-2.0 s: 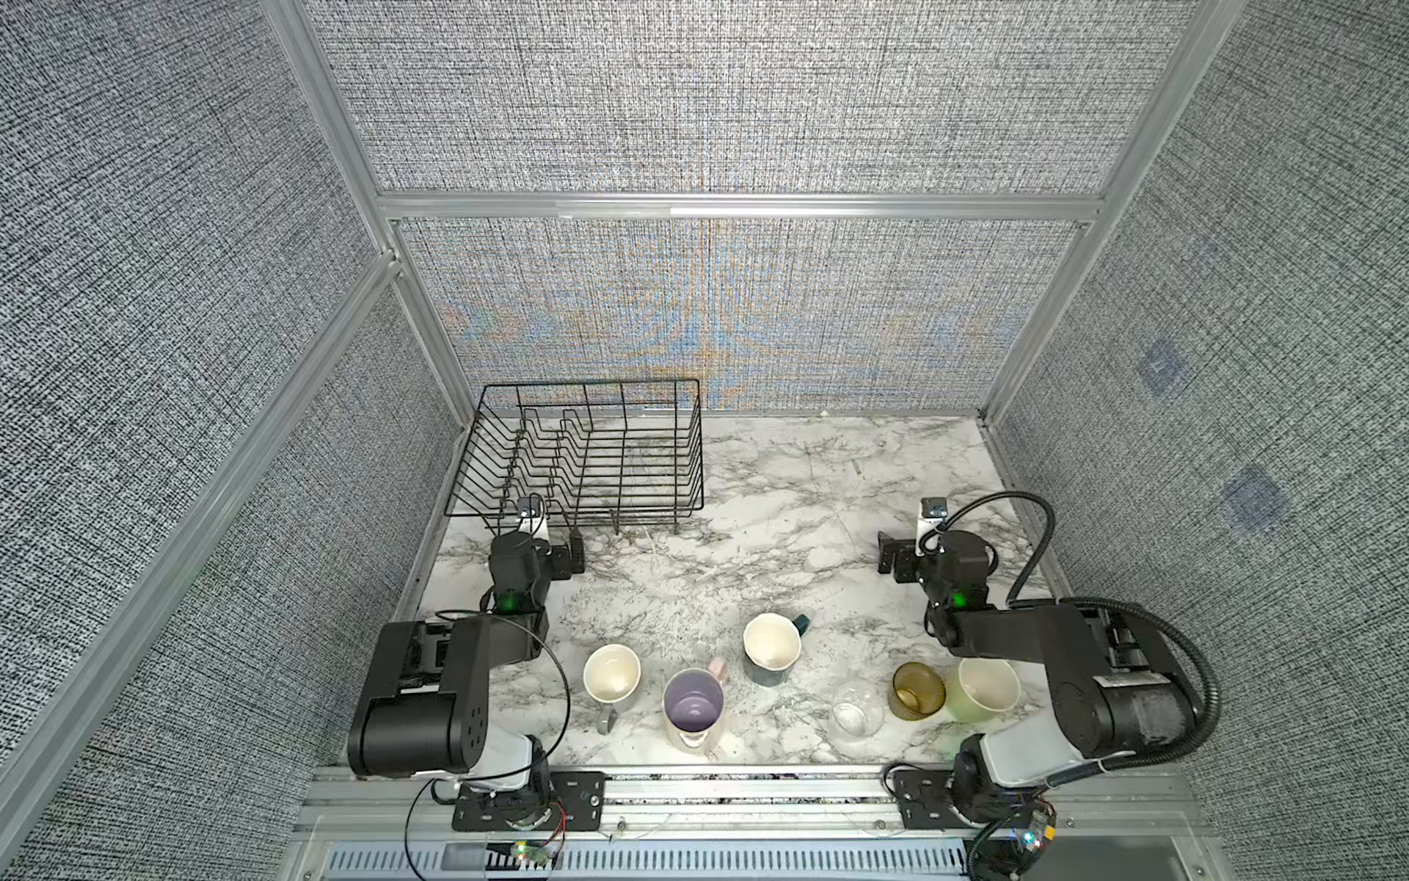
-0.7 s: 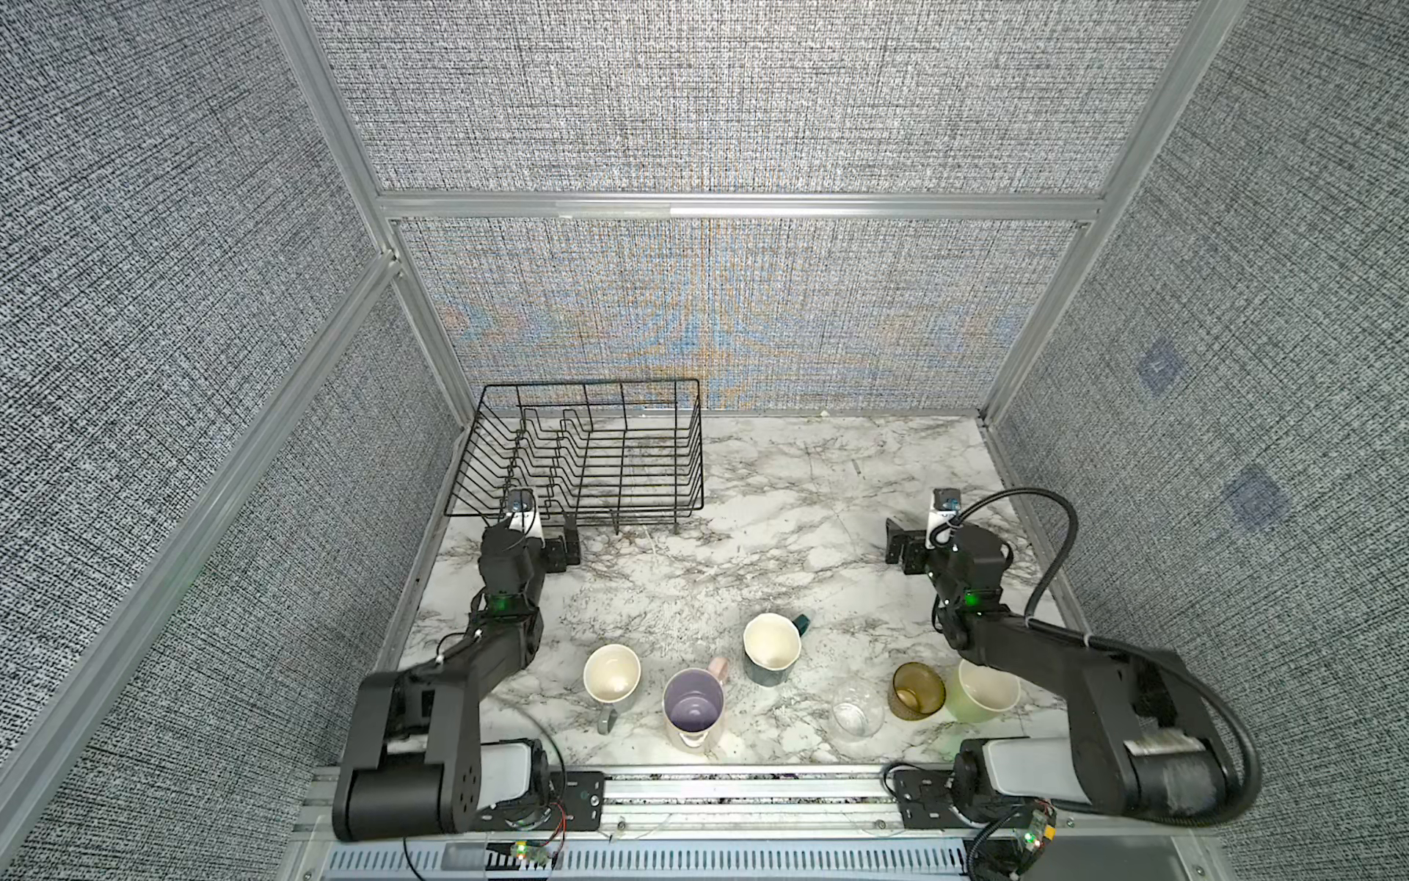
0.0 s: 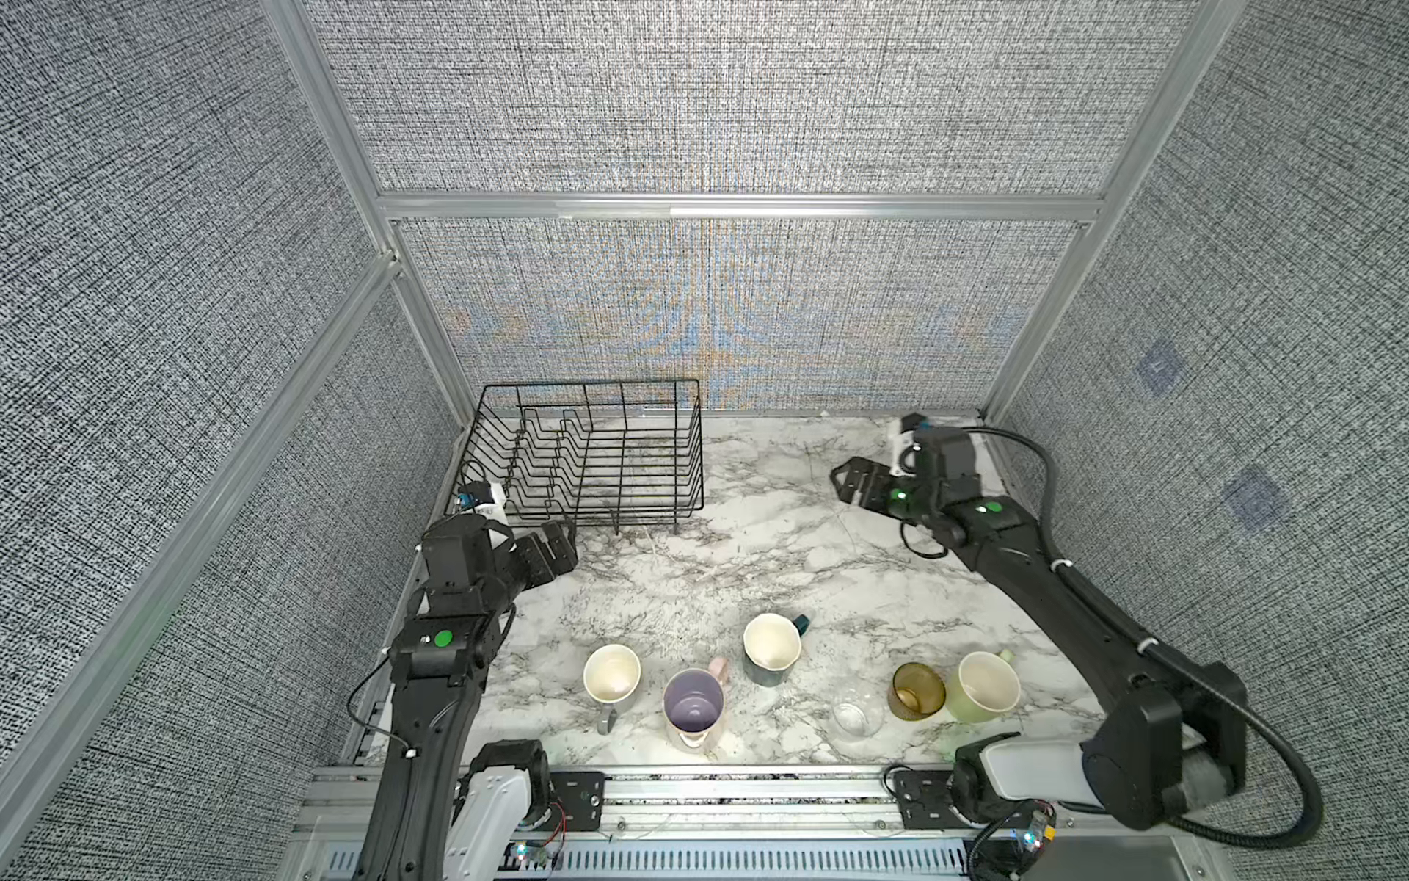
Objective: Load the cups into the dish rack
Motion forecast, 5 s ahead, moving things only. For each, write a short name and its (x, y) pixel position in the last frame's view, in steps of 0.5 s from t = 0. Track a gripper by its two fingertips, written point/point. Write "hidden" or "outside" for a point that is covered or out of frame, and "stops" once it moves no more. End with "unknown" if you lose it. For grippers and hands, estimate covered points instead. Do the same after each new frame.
black wire dish rack: (583, 456) (583, 456) (588, 459) (603, 469) (651, 479) (709, 495) (730, 504) stops
gray mug with cream interior: (612, 678) (612, 678) (612, 678) (612, 678) (612, 678) (612, 678) (612, 678) (612, 678) (612, 678) (613, 675) (623, 652)
robot's left gripper: (515, 545)/(571, 525) (509, 589)/(565, 564) (524, 592)/(578, 568) (526, 593)/(580, 569) (526, 593)/(581, 569) (529, 594)/(583, 571) (547, 600)/(594, 572) (554, 645)/(596, 619) (560, 685)/(600, 662) (567, 695)/(601, 679) (596, 677)/(601, 674)
robot's right gripper: (831, 474)/(877, 488) (716, 500)/(739, 503) (689, 497)/(708, 503) (703, 503)/(705, 504) (775, 518)/(776, 518) (842, 552)/(842, 552) (857, 560)/(869, 566) (869, 542)/(883, 548) (861, 545)/(875, 551) (849, 544)/(863, 550) (849, 547)/(863, 553)

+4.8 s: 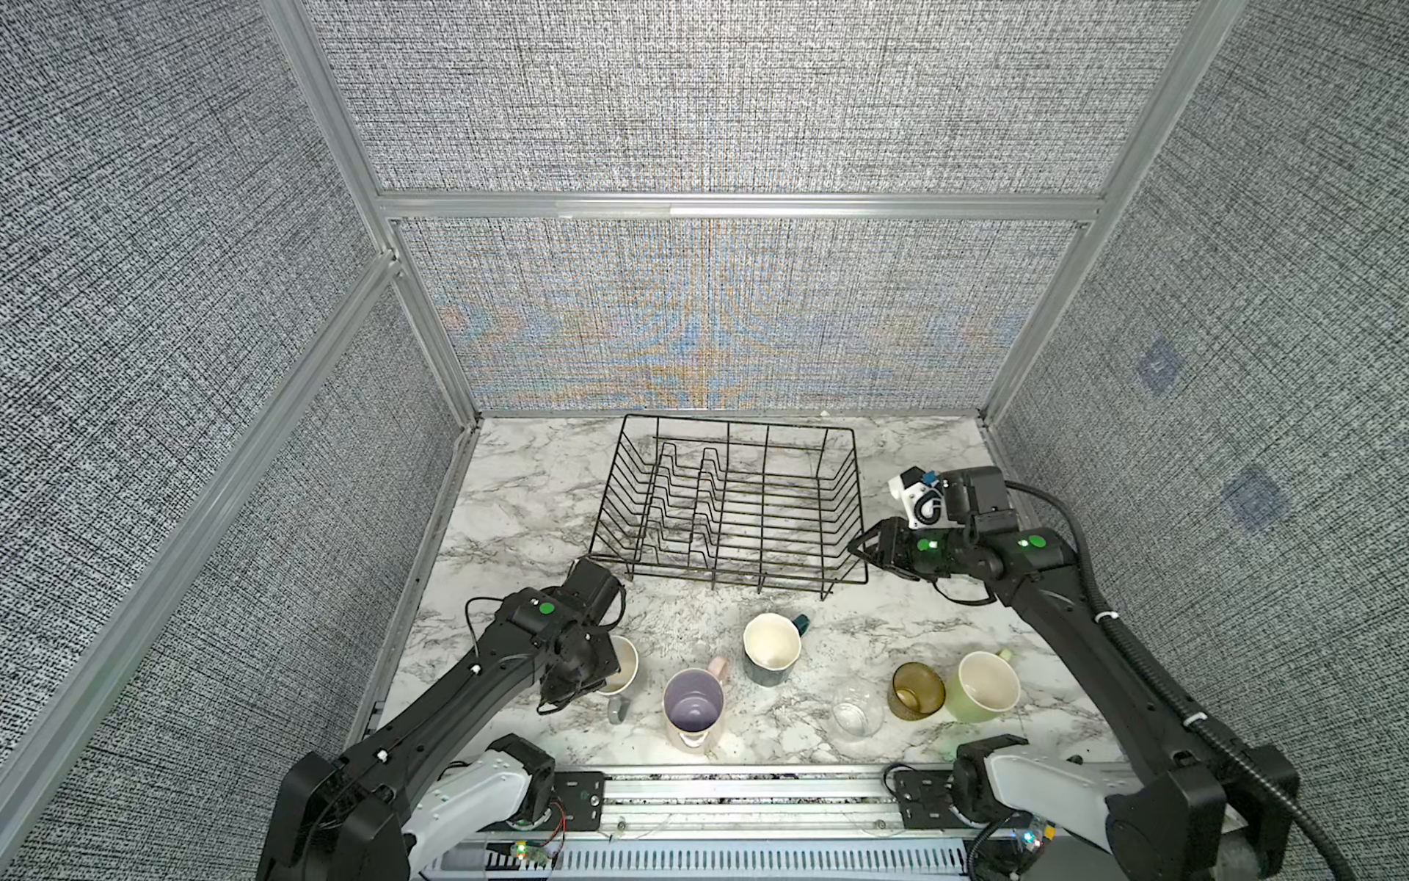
gray mug with cream interior: (614, 670) (642, 617) (689, 550) (766, 520) (823, 505) (832, 498) (832, 485) (837, 489) (834, 487) (828, 485) (824, 473)
robot's left gripper: (594, 685)/(598, 683) (600, 649)/(605, 647) (668, 558)/(672, 556) (761, 527)/(764, 525) (811, 522)/(813, 518) (823, 517)/(824, 514) (828, 505)/(828, 502) (832, 510)/(832, 507) (831, 511)/(832, 507) (824, 515)/(826, 504) (753, 533)/(776, 510)
robot's right gripper: (849, 547)/(863, 553) (843, 545)/(856, 551) (811, 561)/(817, 558) (790, 577)/(796, 582) (802, 544)/(800, 550) (813, 532)/(809, 535) (810, 523)/(805, 527) (822, 525)/(817, 528) (819, 523)/(813, 528) (815, 527)/(813, 528) (811, 503)/(811, 503)

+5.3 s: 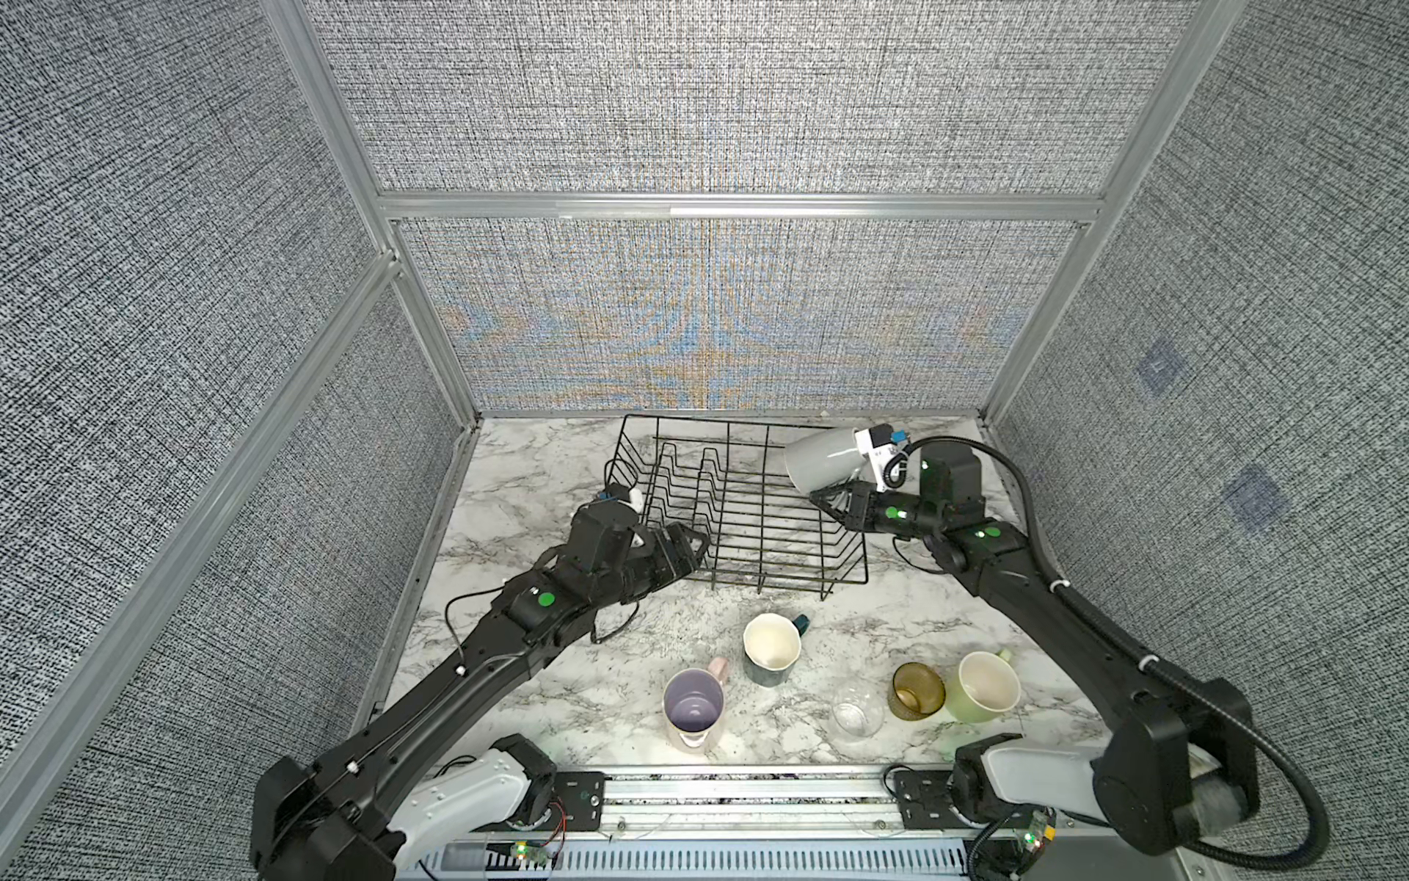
pink mug with purple interior: (694, 705) (694, 705) (694, 705) (694, 705) (694, 705) (694, 705) (694, 705) (694, 705) (693, 704) (702, 681) (728, 641)
robot's left gripper: (670, 562)/(708, 540) (603, 626)/(650, 607) (596, 651)/(643, 632) (623, 655)/(665, 640) (635, 658)/(672, 644) (638, 671)/(677, 660) (652, 684)/(695, 682) (651, 701)/(693, 704) (658, 704)/(685, 706) (668, 688)/(675, 689) (702, 635)/(708, 636)
robot's right gripper: (811, 495)/(814, 496) (801, 482)/(807, 482) (812, 499)/(818, 498) (817, 502)/(823, 502) (811, 509)/(825, 507) (816, 501)/(839, 500) (846, 501)/(875, 498) (873, 511)/(905, 508) (885, 515)/(917, 512) (881, 512)/(914, 509) (823, 526)/(846, 519)

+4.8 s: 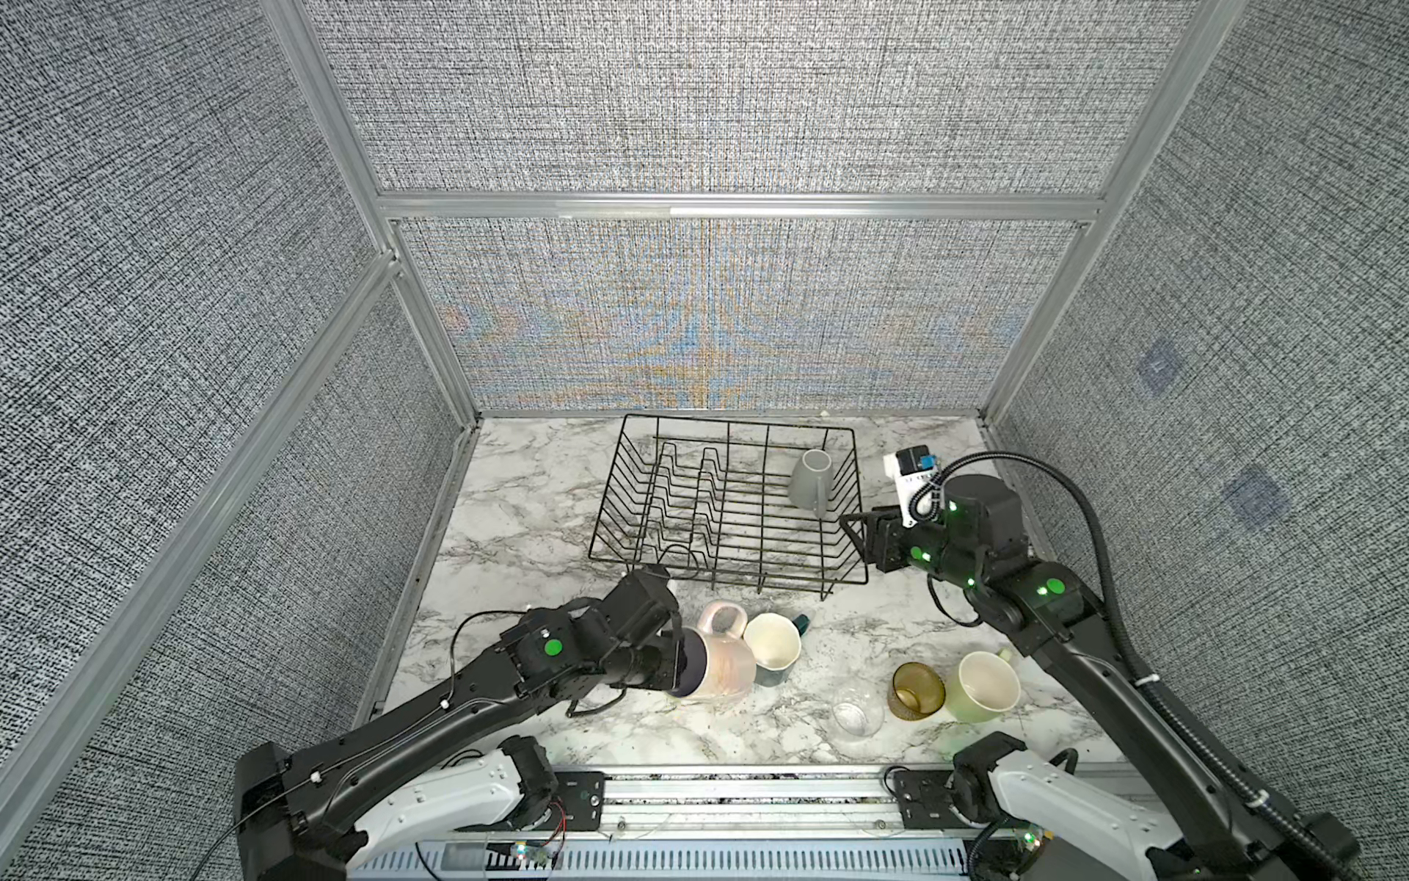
pink mug with purple interior: (713, 659) (757, 606) (766, 599) (766, 558) (779, 544) (782, 553) (776, 546) (770, 528) (773, 499) (768, 472) (753, 462)
robot's left gripper: (679, 663)/(686, 663) (732, 606)/(737, 606) (742, 596)/(746, 597) (736, 545)/(742, 547) (751, 524)/(756, 527) (766, 531)/(770, 535) (765, 529)/(770, 532) (758, 520)/(763, 523) (706, 539)/(741, 548) (621, 597)/(663, 589) (570, 625)/(613, 608)
robot's right gripper: (841, 519)/(870, 513) (817, 549)/(830, 540) (826, 537)/(841, 535) (787, 504)/(791, 530) (800, 520)/(804, 554) (794, 506)/(793, 540) (769, 484)/(769, 502) (755, 470)/(756, 474) (742, 447)/(743, 449) (725, 484)/(727, 482) (717, 490)/(720, 487)

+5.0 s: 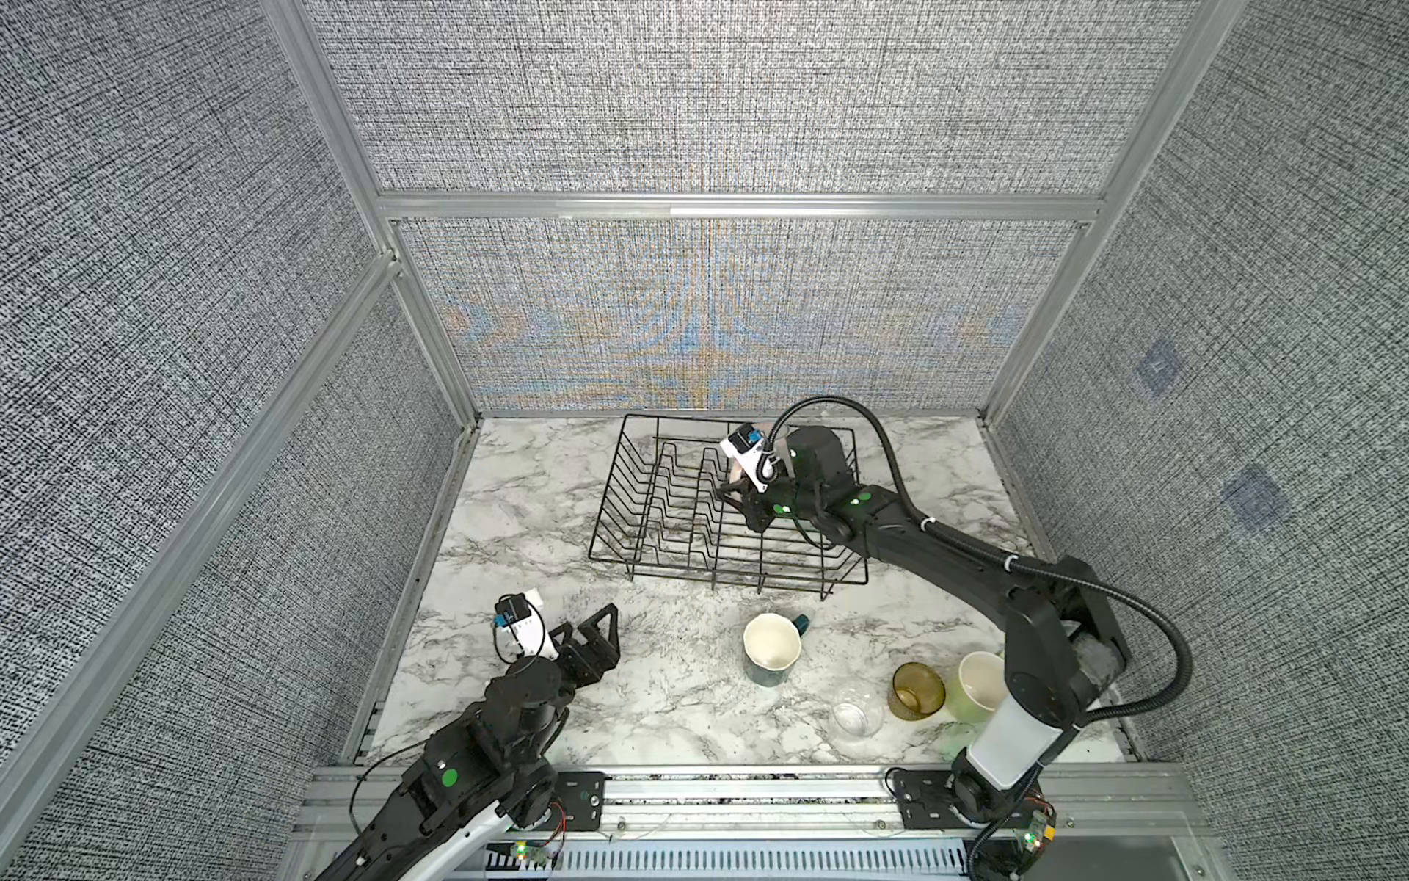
robot's left gripper: (572, 625)/(615, 609) (560, 619)/(616, 603) (554, 623)/(612, 610) (570, 625)/(628, 616) (580, 624)/(638, 615) (582, 622)/(640, 613) (583, 622)/(641, 613) (632, 640)/(680, 645) (697, 644)/(746, 669) (718, 640)/(772, 663) (712, 638)/(765, 652)
robot's right gripper: (718, 491)/(720, 488) (715, 481)/(717, 478) (720, 483)/(722, 480) (721, 485)/(722, 482) (720, 491)/(721, 488) (722, 490)/(725, 479) (730, 484)/(733, 473) (750, 502)/(756, 487) (812, 491)/(862, 466) (844, 528)/(896, 521) (848, 545)/(900, 541)

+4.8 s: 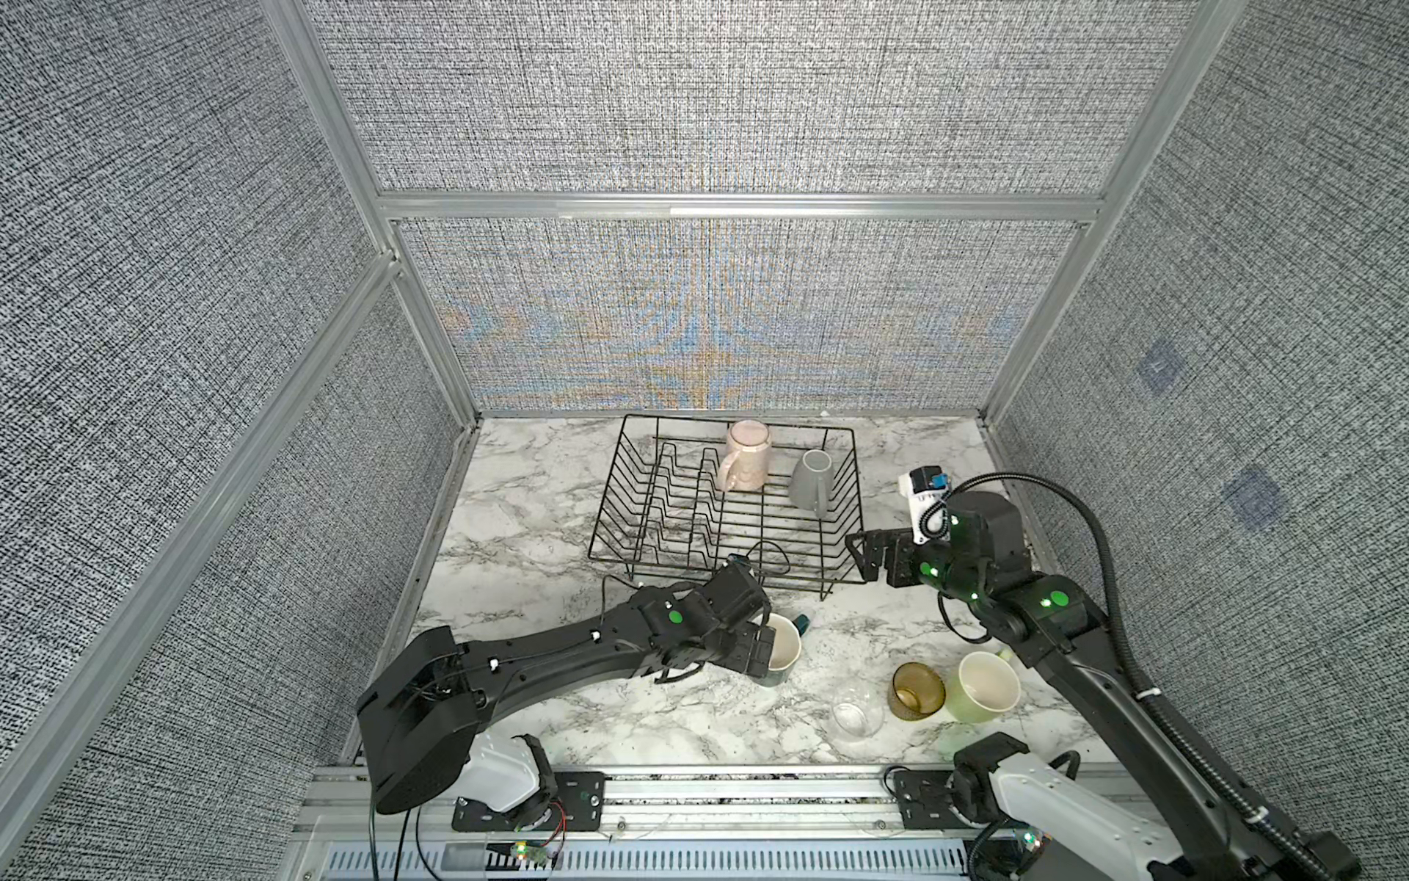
teal mug with white interior: (771, 648) (761, 659) (759, 668) (757, 659) (758, 645) (772, 628) (789, 609) (800, 601) (802, 602) (808, 594) (810, 550)
robot's left gripper: (713, 633)/(769, 651) (711, 649)/(755, 660) (744, 660)/(749, 661) (735, 657)/(740, 659) (728, 625)/(733, 627) (752, 612)/(756, 614) (772, 588)/(774, 591) (783, 578)/(785, 581) (787, 574)/(789, 578) (782, 570)/(797, 589) (725, 570)/(758, 591)
robot's right gripper: (847, 539)/(899, 534) (845, 550)/(897, 548) (844, 556)/(895, 556) (841, 553)/(890, 554) (832, 601)/(856, 598) (811, 608)/(833, 618) (803, 580)/(814, 625) (785, 571)/(796, 622) (784, 568)/(790, 617) (803, 565)/(806, 608) (808, 509)/(832, 533)

